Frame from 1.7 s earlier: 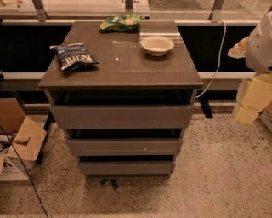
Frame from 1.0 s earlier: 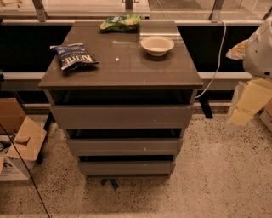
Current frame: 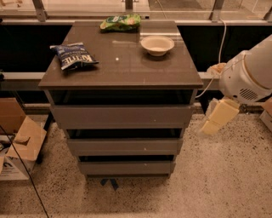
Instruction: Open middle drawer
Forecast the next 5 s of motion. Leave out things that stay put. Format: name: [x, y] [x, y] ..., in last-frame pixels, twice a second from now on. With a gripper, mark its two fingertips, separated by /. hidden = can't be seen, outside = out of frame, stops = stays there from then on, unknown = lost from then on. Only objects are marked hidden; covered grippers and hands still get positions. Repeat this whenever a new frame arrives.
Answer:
robot gripper: [208, 71]/[201, 135] [206, 73]/[199, 137] [198, 82]/[188, 142] [187, 93]/[175, 148] [179, 100]/[165, 152] [177, 105]/[163, 153] [174, 108]/[159, 155] [171, 114]/[154, 158] [168, 122]/[148, 160] [166, 129]/[146, 164] [165, 132]/[144, 166]

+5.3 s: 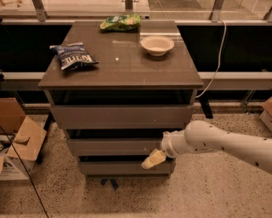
robot gripper: [164, 133]/[143, 167] [163, 136]/[143, 169] [162, 135]/[143, 168] [162, 134]/[144, 164] [162, 134]/[144, 160] [162, 134]/[145, 156] [161, 135]/[147, 149] [157, 139]/[151, 148] [157, 138]/[149, 152] [158, 138]/[147, 155] [157, 140]/[149, 154]

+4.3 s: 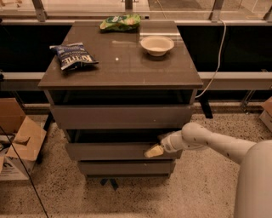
gray middle drawer: [124, 145] [124, 145] [124, 146] [124, 147] [124, 148] [124, 148] [124, 148] [124, 148] [124, 150] [124, 155] [123, 163]
robot gripper: [159, 138]/[146, 155] [158, 139]/[148, 154] [157, 141]/[150, 154] [156, 143]/[151, 154] [155, 144]/[151, 155] [155, 144]/[151, 155] [156, 143]/[150, 161] [156, 142]/[151, 172] [156, 147]/[155, 178] [155, 157]/[156, 177] [156, 174]/[158, 186]

